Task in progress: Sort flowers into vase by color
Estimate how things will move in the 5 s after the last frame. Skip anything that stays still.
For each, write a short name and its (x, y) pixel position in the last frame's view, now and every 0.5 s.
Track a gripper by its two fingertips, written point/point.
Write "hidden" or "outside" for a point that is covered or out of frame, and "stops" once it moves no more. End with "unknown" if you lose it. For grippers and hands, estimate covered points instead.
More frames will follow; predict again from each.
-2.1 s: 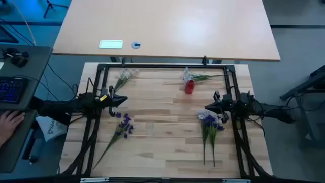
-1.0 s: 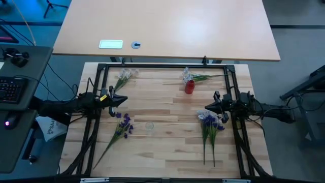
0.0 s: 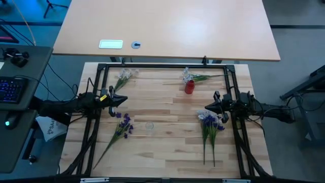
purple flower bunch: (212, 134) (212, 134) (212, 134) (212, 134) (212, 134) (212, 134) (212, 134) (200, 123) (188, 112) (168, 108) (145, 107)
robot's right gripper: (205, 107)/(205, 107) (205, 107)/(205, 107) (214, 95)/(214, 95) (217, 119)/(217, 119) (210, 151)/(212, 151) (211, 145)/(216, 144) (214, 144)/(217, 143) (216, 134)/(216, 134) (186, 126)/(186, 126) (158, 120)/(158, 120) (142, 115)/(142, 115)

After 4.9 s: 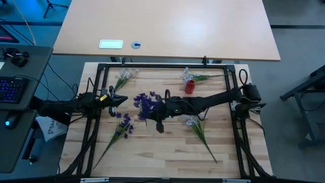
purple flower bunch: (146, 107) (143, 107) (150, 106) (156, 106) (158, 108) (153, 114) stops
robot's left gripper: (128, 98)/(128, 98) (128, 98)/(128, 98) (128, 98)/(128, 98) (128, 98)/(128, 98) (128, 98)/(128, 98) (128, 98)/(128, 98) (128, 98)/(128, 98) (124, 95)/(124, 95) (117, 104)/(116, 105) (112, 147)/(112, 149) (110, 141)/(111, 143)
robot's right gripper: (144, 116)/(144, 116) (144, 116)/(144, 116) (155, 113)/(155, 113) (155, 110)/(155, 110) (153, 115)/(153, 114) (155, 119)/(155, 112) (172, 119)/(173, 108) (189, 137)/(191, 129) (182, 128)/(186, 120) (182, 126)/(185, 117) (182, 126)/(185, 117)

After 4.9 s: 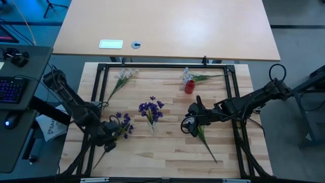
purple flower bunch: (118, 134) (118, 134) (118, 134) (122, 126) (125, 117) (130, 110) (134, 108) (136, 110) (139, 116) (141, 123) (139, 124)
robot's left gripper: (114, 141)/(115, 143) (110, 139)/(113, 145) (111, 140)/(114, 144) (112, 151)/(112, 151) (129, 118)/(129, 118) (141, 118)/(141, 118) (144, 114)/(144, 114) (145, 114)/(145, 117) (141, 117)/(140, 126) (134, 117)/(132, 127) (123, 101)/(122, 111)
robot's right gripper: (182, 126)/(185, 117) (182, 125)/(185, 116) (182, 125)/(185, 116) (182, 125)/(186, 116) (181, 123)/(186, 114) (181, 122)/(186, 113) (182, 122)/(186, 113) (182, 122)/(186, 114) (182, 121)/(186, 112) (184, 118)/(187, 110) (191, 129)/(197, 123)

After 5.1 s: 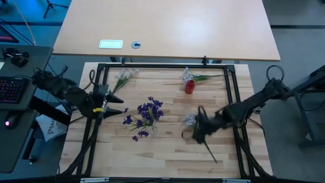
white flower bunch: (199, 131) (199, 131) (197, 112) (196, 94) (201, 70) (205, 58) (199, 61) (191, 68) (186, 72) stops
robot's left gripper: (124, 102)/(123, 111) (126, 102)/(127, 111) (126, 107)/(126, 115) (121, 101)/(118, 109) (114, 84)/(110, 94) (124, 86)/(123, 96) (121, 77)/(123, 85) (117, 68)/(121, 75) (110, 72)/(118, 75) (113, 77)/(120, 81) (113, 86)/(120, 89)
robot's right gripper: (193, 139)/(200, 133) (198, 141)/(207, 135) (198, 137)/(206, 132) (200, 128)/(200, 127) (196, 75)/(196, 75) (198, 61)/(198, 61) (194, 67)/(195, 66) (192, 76)/(199, 70) (204, 67)/(212, 61) (197, 74)/(203, 69) (197, 79)/(203, 73)

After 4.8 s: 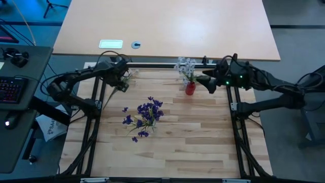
white flower bunch: (120, 83) (120, 83) (122, 85) (125, 78) (131, 64) (141, 62) (153, 65) (165, 67) (168, 68) (168, 67) (172, 67)
robot's left gripper: (113, 85)/(119, 88) (113, 87)/(119, 91) (118, 92)/(118, 92) (122, 86)/(122, 86) (132, 78)/(132, 78) (146, 77)/(146, 77) (162, 75)/(162, 75) (170, 82)/(170, 82) (171, 80)/(171, 80) stops
robot's right gripper: (197, 79)/(202, 73) (197, 78)/(203, 72) (197, 79)/(204, 73) (196, 83)/(203, 76) (190, 95)/(197, 88) (183, 94)/(186, 84) (173, 85)/(173, 76) (169, 82)/(169, 72) (169, 80)/(168, 74) (167, 80)/(167, 76) (167, 78)/(167, 78)

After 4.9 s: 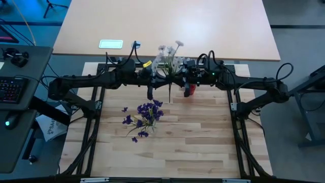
white flower bunch: (169, 66) (185, 70) (199, 69) (210, 63) (208, 65) (203, 68) (199, 70) (195, 70) stops
robot's left gripper: (171, 80)/(171, 80) (155, 79)/(156, 84) (151, 76)/(152, 81) (152, 79)/(153, 82) (152, 75)/(153, 78) (152, 75)/(153, 78) (151, 71)/(152, 75) (149, 71)/(151, 74) (139, 63)/(140, 66) (130, 57)/(131, 61) (136, 58)/(138, 60)
robot's right gripper: (167, 79)/(167, 78) (179, 79)/(179, 79) (197, 83)/(197, 83) (202, 70)/(202, 70) (205, 65)/(205, 65) (197, 70)/(197, 70) (193, 77)/(197, 72) (204, 92)/(208, 83) (213, 89)/(223, 87) (204, 78)/(211, 80) (203, 70)/(211, 73)

